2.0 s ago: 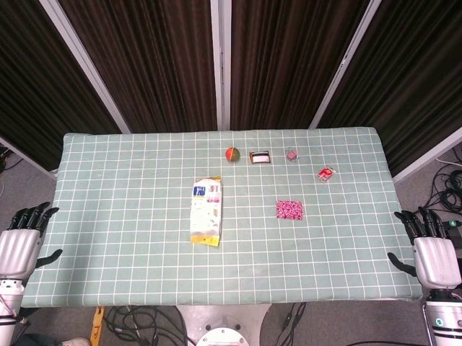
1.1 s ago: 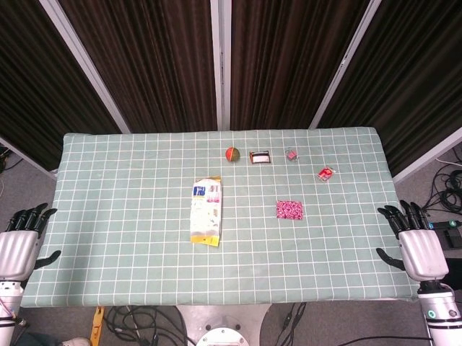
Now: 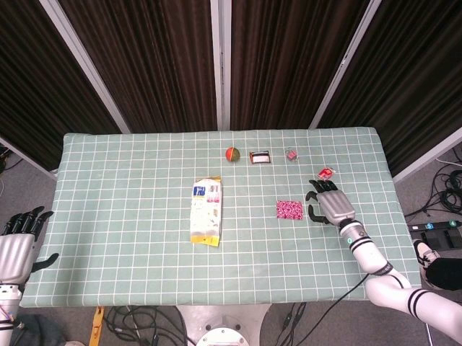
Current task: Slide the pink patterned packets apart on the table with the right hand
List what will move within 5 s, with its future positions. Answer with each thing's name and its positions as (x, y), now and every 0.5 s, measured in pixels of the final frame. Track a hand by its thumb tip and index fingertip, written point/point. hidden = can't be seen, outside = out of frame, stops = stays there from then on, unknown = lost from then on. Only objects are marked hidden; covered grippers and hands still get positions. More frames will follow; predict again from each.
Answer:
pink patterned packet: (289, 210) (289, 210) (289, 210) (289, 218) (291, 234) stops
pink patterned packet: (289, 210) (289, 210) (289, 210) (289, 216) (289, 217) (289, 217) (289, 217) (279, 215) (276, 214) (276, 214) (270, 215)
right hand: (310, 205)/(307, 200) (305, 206)/(302, 201) (292, 207)/(290, 201) (292, 220)/(289, 212) (296, 232)/(294, 225) (300, 221)/(299, 215) (304, 223)/(302, 217) (294, 223)/(292, 217) (285, 220)/(284, 214) (292, 219)/(291, 213) (286, 219)/(285, 213)

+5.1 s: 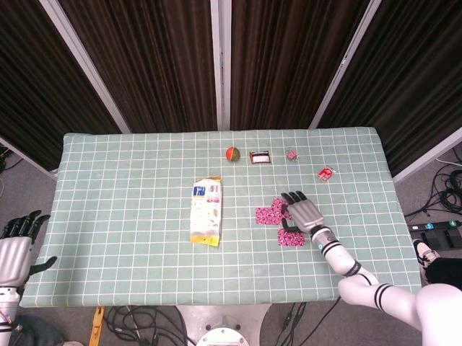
pink patterned packet: (269, 216) (262, 217) (261, 217) (258, 217) (253, 218) stops
pink patterned packet: (283, 209) (283, 209) (283, 209) (283, 209) (283, 209) (283, 209) (283, 209) (284, 208) (287, 210) (290, 222) (290, 233)
right hand: (284, 219)/(283, 213) (273, 220)/(272, 213) (272, 221)/(271, 215) (275, 223)/(275, 212) (278, 221)/(280, 203) (282, 217)/(283, 197) (280, 218)/(281, 198) (280, 217)/(281, 198) (286, 219)/(282, 201) (288, 233)/(286, 214) (289, 243)/(286, 223)

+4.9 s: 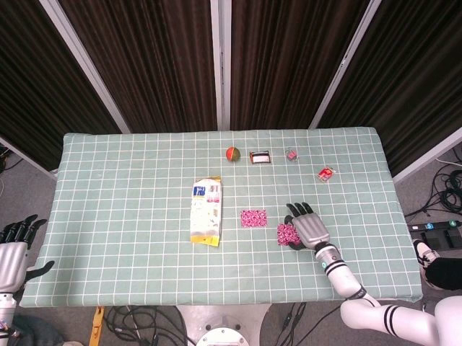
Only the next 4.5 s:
pink patterned packet: (253, 218) (253, 218) (253, 218) (253, 218) (253, 218) (254, 219) (255, 219) (269, 223) (288, 233) (290, 236)
right hand: (289, 243)/(286, 223) (288, 245)/(285, 226) (286, 243)/(281, 222) (271, 229)/(265, 207) (256, 227)/(250, 205) (255, 228)/(250, 208) (257, 227)/(252, 209) (271, 232)/(266, 213) (290, 243)/(286, 224) (291, 247)/(287, 227)

